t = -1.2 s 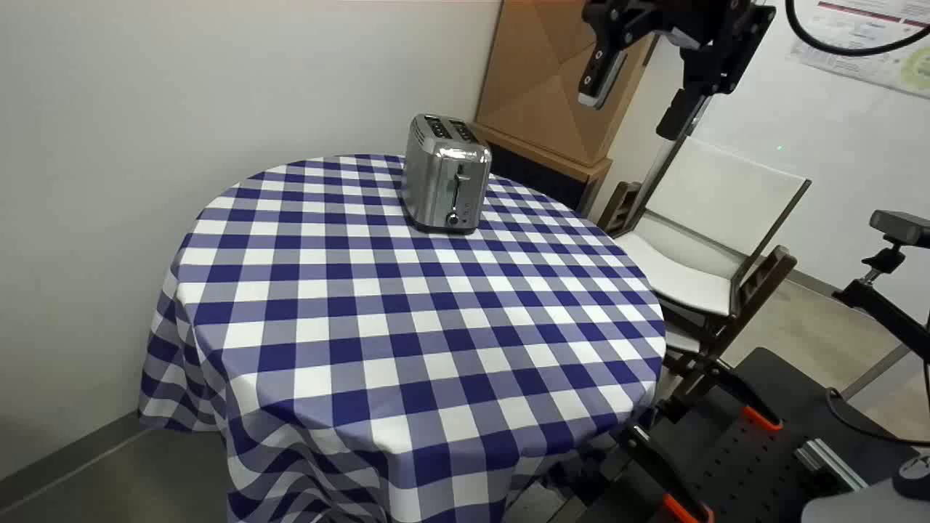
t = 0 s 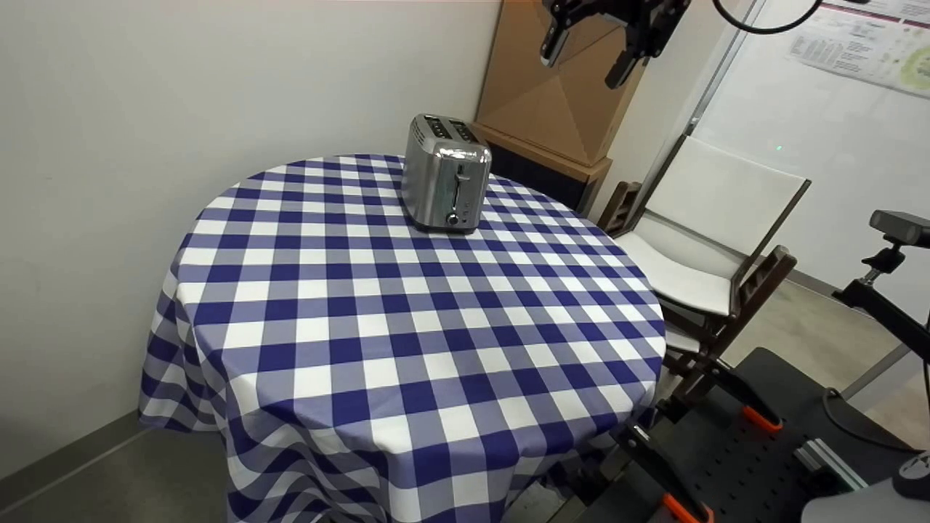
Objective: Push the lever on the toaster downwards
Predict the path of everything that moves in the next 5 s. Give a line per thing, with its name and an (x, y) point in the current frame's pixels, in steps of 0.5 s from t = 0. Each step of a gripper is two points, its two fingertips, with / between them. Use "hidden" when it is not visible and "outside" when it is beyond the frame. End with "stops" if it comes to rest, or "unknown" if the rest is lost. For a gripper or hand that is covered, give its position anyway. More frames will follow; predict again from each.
black toaster lever: (462, 177) (462, 177) (462, 177) (462, 177) (462, 177) (459, 194) (456, 207) stops
gripper: (607, 85)/(548, 66) (555, 93)/(503, 79) (521, 105)/(482, 98) (477, 132)/(465, 130) (465, 155)/(465, 155) (461, 193)/(461, 193) (458, 204)/(458, 204) (453, 203)/(452, 203) (466, 165)/(466, 165) (505, 163)/(504, 163) (566, 174)/(555, 174)

